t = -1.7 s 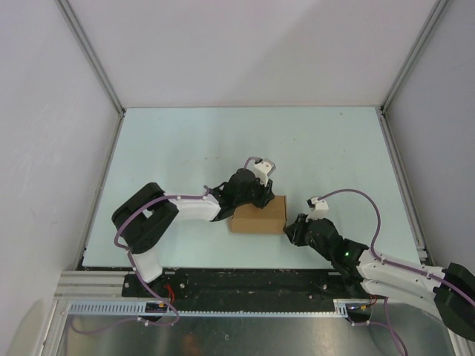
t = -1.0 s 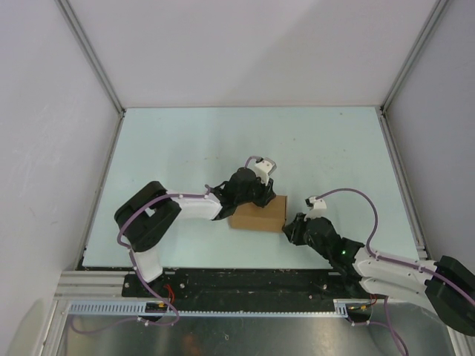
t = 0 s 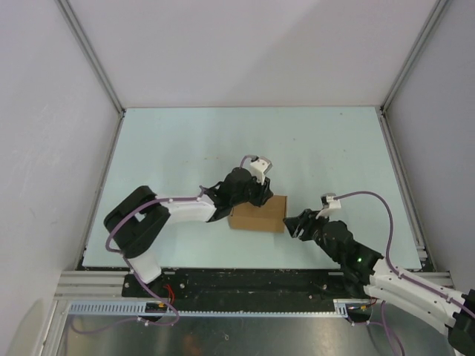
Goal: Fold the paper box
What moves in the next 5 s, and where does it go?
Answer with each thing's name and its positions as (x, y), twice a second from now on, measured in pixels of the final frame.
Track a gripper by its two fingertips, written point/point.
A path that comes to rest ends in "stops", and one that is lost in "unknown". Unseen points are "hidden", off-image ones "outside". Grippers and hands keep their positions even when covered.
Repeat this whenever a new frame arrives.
robot's left gripper: (267, 190)/(272, 194) (229, 190)/(242, 195) (211, 208)/(229, 212) (214, 211)/(233, 215) (225, 213)/(243, 217) (232, 210)/(250, 215) (234, 211)/(251, 218) (236, 215)/(250, 221) (236, 222)/(247, 226) (235, 231)/(245, 235) (229, 228)/(240, 232)
robot's right gripper: (285, 219)/(295, 219) (282, 214)/(295, 215) (279, 196)/(294, 198) (276, 197)/(289, 198) (276, 197)/(289, 198) (275, 198)/(288, 199) (277, 200)/(287, 200) (278, 199)/(287, 199) (276, 197)/(284, 198) (273, 199)/(282, 198) (278, 192)/(292, 191)

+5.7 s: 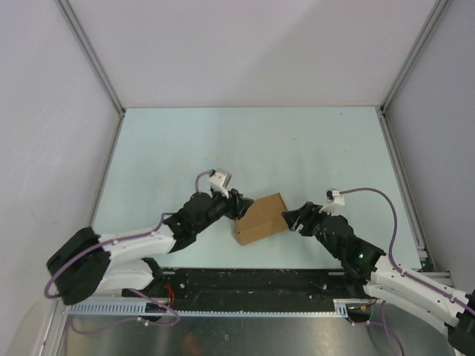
robot's left gripper: (243, 196)/(252, 200) (253, 201)/(258, 204) (259, 203)/(260, 204) (253, 204)/(254, 204) (250, 203)/(251, 204) (250, 203)/(251, 204) (251, 203)/(251, 204) (251, 203)/(251, 203) (251, 201)/(251, 201) (251, 201)/(251, 201) (230, 196)/(233, 198)
robot's right gripper: (284, 213)/(296, 215) (280, 231)/(294, 232) (277, 227)/(288, 230) (276, 227)/(286, 233) (281, 230)/(293, 237) (279, 223)/(289, 231) (278, 218)/(289, 227) (274, 216)/(285, 225) (276, 214)/(284, 222) (282, 219)/(292, 227) (289, 224)/(305, 228)

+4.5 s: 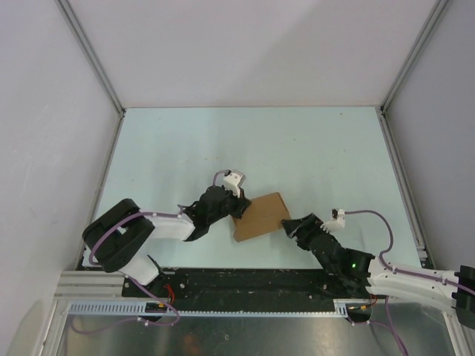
robot's left gripper: (250, 201)/(250, 201) (227, 198)/(231, 199) (226, 215)/(231, 216) (228, 220)/(238, 221) (238, 221)/(248, 222) (236, 211)/(247, 212) (227, 208)/(241, 210) (225, 223)/(241, 226) (225, 220)/(241, 223) (226, 222)/(242, 226) (229, 224)/(244, 228)
robot's right gripper: (283, 221)/(294, 229) (289, 222)/(306, 225) (293, 197)/(310, 200) (276, 199)/(291, 199) (273, 204)/(287, 203) (273, 213)/(288, 211) (275, 213)/(292, 212) (276, 221)/(294, 221) (278, 211)/(296, 213) (278, 211)/(293, 212) (276, 212)/(291, 213)

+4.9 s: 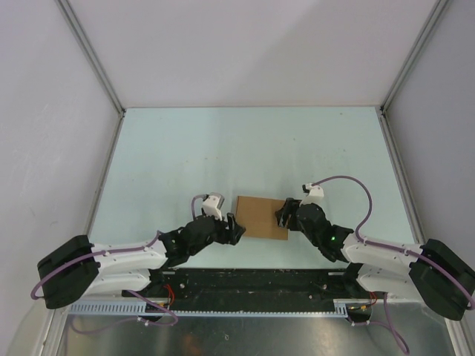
robot's left gripper: (229, 224)/(244, 228) (231, 224)/(247, 229) (235, 225)/(248, 229) (237, 226)/(247, 229) (236, 226)/(245, 229) (237, 224)/(244, 227) (239, 222)/(245, 224) (229, 223)/(241, 227) (228, 210)/(239, 214) (267, 162)/(277, 167) (271, 179)/(273, 180)
robot's right gripper: (277, 212)/(291, 213) (276, 212)/(291, 213) (276, 212)/(290, 213) (276, 212)/(291, 213) (276, 212)/(291, 213) (276, 212)/(291, 213) (277, 211)/(292, 212) (277, 210)/(292, 211) (283, 207)/(298, 209) (289, 224)/(291, 224) (285, 233)/(285, 233)

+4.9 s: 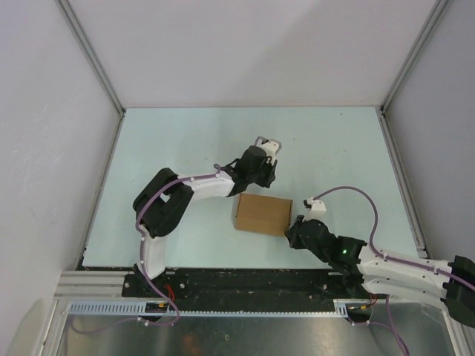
brown cardboard box: (263, 214) (265, 219) (265, 223) (265, 227) (265, 229) (263, 226) stops
robot's left gripper: (272, 177)/(274, 178) (266, 192)/(266, 192) (257, 207)/(258, 207) (244, 213)/(244, 213) (251, 214)/(251, 214) (253, 211)/(253, 211) (244, 213)/(244, 213) (236, 232)/(236, 232) (244, 239)/(244, 239) (248, 239)/(248, 239) (235, 235)/(243, 239)
robot's right gripper: (286, 232)/(286, 232) (285, 229)/(285, 229) (286, 223)/(286, 223) (289, 212)/(289, 212) (284, 215)/(284, 215) (279, 214)/(279, 214) (282, 217)/(282, 217) (283, 237)/(283, 237) (277, 246)/(277, 246) (277, 247)/(277, 247) (286, 234)/(290, 234)

